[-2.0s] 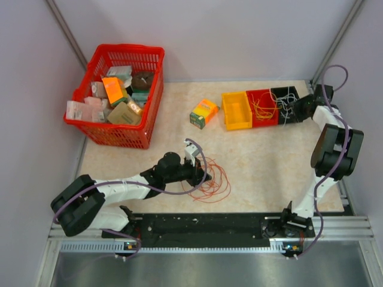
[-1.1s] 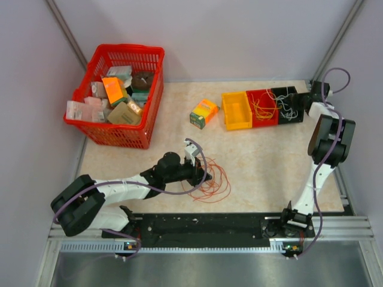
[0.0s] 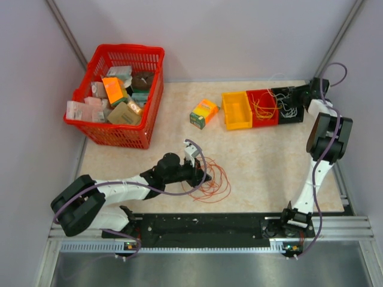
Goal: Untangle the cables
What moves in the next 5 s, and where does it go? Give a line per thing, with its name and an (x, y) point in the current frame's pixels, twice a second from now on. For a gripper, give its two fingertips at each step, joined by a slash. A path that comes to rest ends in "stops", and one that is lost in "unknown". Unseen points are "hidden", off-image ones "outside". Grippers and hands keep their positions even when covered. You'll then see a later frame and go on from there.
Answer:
robot's right gripper: (282, 91)/(283, 99) (279, 93)/(279, 94) (282, 98)/(282, 98) (292, 107)/(292, 107) (311, 97)/(311, 97) (296, 93)/(302, 96) (293, 99)/(300, 103) (286, 105)/(293, 107) (280, 95)/(284, 96) (287, 93)/(299, 99) (300, 91)/(307, 99)

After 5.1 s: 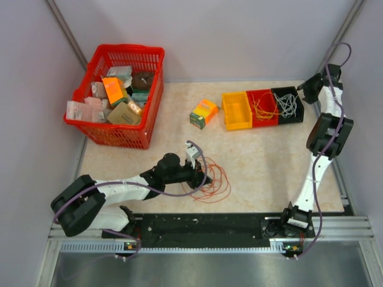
orange cable: (207, 179) (207, 179) (207, 179) (207, 179) (207, 179) (207, 178) (206, 176) (205, 167) (204, 158) (199, 148) (191, 147)
robot's left gripper: (212, 180)/(212, 180) (212, 180)/(212, 180) (212, 179)/(212, 180) (212, 179)/(213, 180) (212, 180)/(212, 180) (215, 176)/(215, 177) (218, 166)/(219, 166) (219, 146)/(219, 147) (211, 120)/(211, 120) (195, 103)/(196, 103) (191, 85)/(192, 85)
robot's right gripper: (297, 91)/(303, 99) (300, 96)/(300, 96) (299, 83)/(299, 83) (285, 89)/(286, 89) (279, 100)/(280, 100) (280, 95)/(290, 100) (245, 135)/(256, 138) (216, 161)/(224, 154) (210, 131)/(210, 131) (210, 134)/(221, 123) (194, 144)/(202, 128)

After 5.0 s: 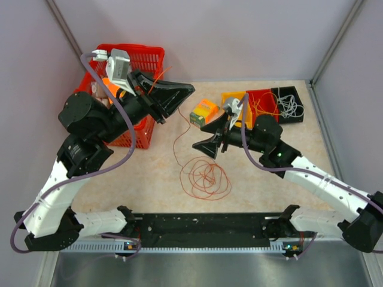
orange cable: (190, 147) (189, 144) (191, 152) (220, 135) (256, 113) (261, 104) (246, 98) (239, 106) (234, 106) (239, 89) (243, 80)
robot's left gripper: (191, 84)/(192, 85) (189, 79)/(190, 80) (183, 81)/(187, 85) (185, 139)/(198, 157) (183, 165)/(197, 174) (188, 167)/(200, 175) stops
robot's right gripper: (193, 144)/(201, 129) (172, 160)/(178, 142) (182, 138)/(182, 138) (231, 84)/(231, 84) (260, 59)/(260, 59) (261, 60)/(262, 60) (254, 72)/(254, 72) (246, 76)/(246, 76) (240, 79)/(240, 79) (248, 61)/(249, 61) (251, 49)/(252, 49)

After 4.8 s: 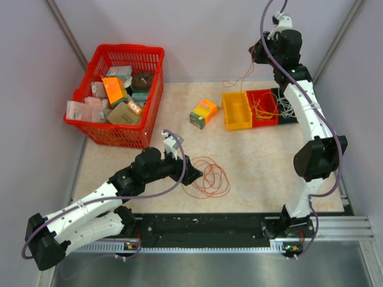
orange cable: (243, 77) (243, 88) (241, 97) (239, 105) (238, 109) stops
orange cable: (208, 178) (208, 178) (208, 178) (208, 178) (208, 178) (208, 178) (208, 178) (208, 178) (208, 178) (208, 178) (202, 165)
robot's left gripper: (190, 165)/(202, 173) (189, 165)/(202, 173) (188, 164)/(202, 173) (188, 164)/(202, 173) (189, 165)/(202, 173) (189, 165)/(203, 174) (193, 170)/(206, 176) (190, 171)/(199, 175) (193, 178)/(200, 180) (196, 177)/(203, 179) (190, 163)/(200, 167)
robot's right gripper: (250, 49)/(250, 49) (250, 55)/(251, 55) (245, 76)/(245, 76) (238, 82)/(238, 82) (236, 101)/(237, 101) (237, 105)/(244, 105) (248, 118)/(261, 117) (219, 163)/(228, 162) (210, 171)/(216, 171) (215, 179)/(218, 178) (204, 154)/(204, 154)

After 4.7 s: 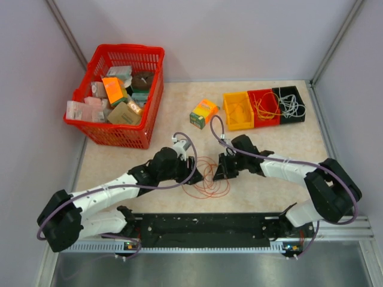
orange cable: (208, 178) (197, 153) (210, 101) (203, 117) (197, 133) (193, 137) (194, 137) (203, 140) (199, 133) (199, 127) (201, 125)
robot's left gripper: (196, 176)/(203, 178) (186, 156)/(197, 163) (200, 149)/(209, 163) (218, 149)/(218, 149) (206, 104)/(206, 104) (208, 93)/(208, 93) (215, 109)/(215, 109) (223, 111)/(223, 111) (222, 110)/(222, 110) (221, 99)/(221, 99) (217, 96)/(217, 96)
robot's right gripper: (213, 179)/(213, 179) (205, 111)/(205, 111) (232, 61)/(232, 61) (229, 77)/(229, 77) (213, 145)/(213, 144) (214, 153)/(227, 142) (213, 113)/(219, 97) (208, 134)/(206, 120) (211, 130)/(213, 111) (191, 139)/(199, 122) (187, 131)/(193, 125)

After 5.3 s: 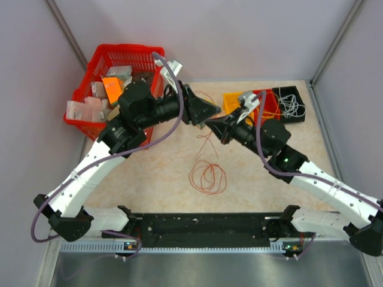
orange cable: (206, 128) (211, 127) (224, 122) (234, 74) (234, 84) (235, 94) (235, 105) (237, 109) stops
robot's left gripper: (213, 104)/(220, 108) (184, 123)/(200, 130) (179, 122)/(194, 124) (178, 138)/(191, 143) (184, 145)/(197, 150) (186, 147)/(198, 151) (190, 151)/(202, 155) (192, 152)/(204, 156) (193, 158)/(203, 160) (192, 170)/(199, 172) (192, 174)/(200, 175)
robot's right gripper: (206, 120)/(206, 120) (220, 120)/(220, 120) (229, 109)/(229, 109) (237, 66)/(237, 66) (241, 91)/(241, 91) (238, 114)/(239, 114) (238, 113)/(239, 113) (237, 110)/(244, 112) (240, 112)/(253, 113) (213, 167)/(221, 166) (207, 177)/(212, 177)

